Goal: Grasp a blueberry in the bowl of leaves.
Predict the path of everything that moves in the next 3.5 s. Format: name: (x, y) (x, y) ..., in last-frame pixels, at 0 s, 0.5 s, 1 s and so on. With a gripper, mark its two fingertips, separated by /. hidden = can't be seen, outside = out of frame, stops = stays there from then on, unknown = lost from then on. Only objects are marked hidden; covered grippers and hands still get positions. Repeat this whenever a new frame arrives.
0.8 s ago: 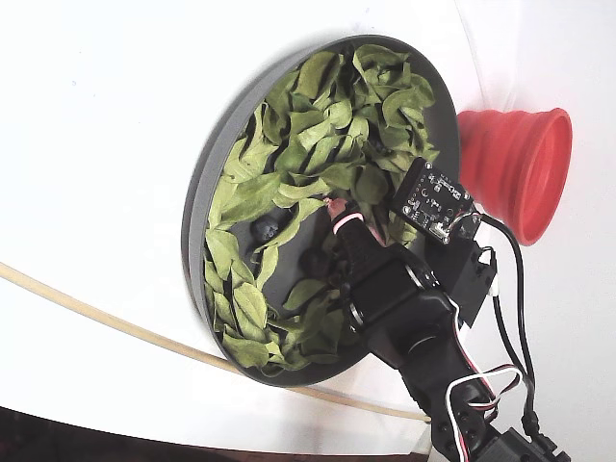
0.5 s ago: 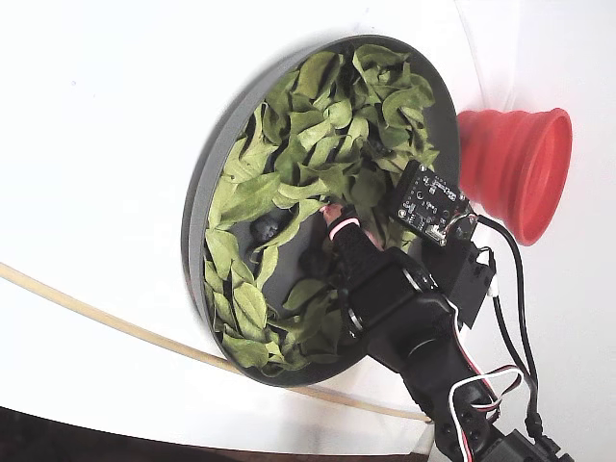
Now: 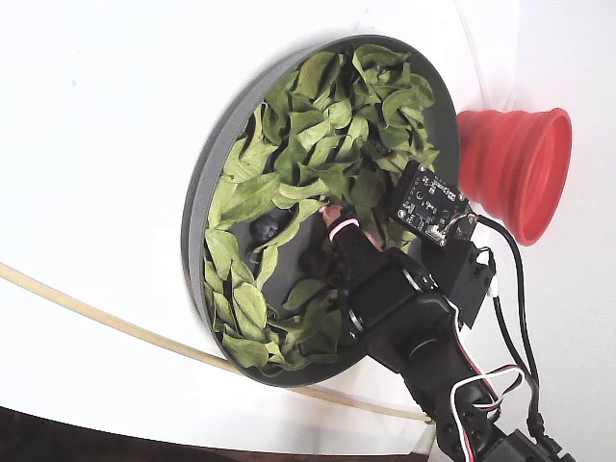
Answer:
black gripper with pink fingertips: (323, 209)/(346, 214) (321, 214)/(346, 218) (326, 217)/(349, 220) (342, 205)/(364, 213) (334, 206)/(357, 213) (335, 205)/(358, 210) stops

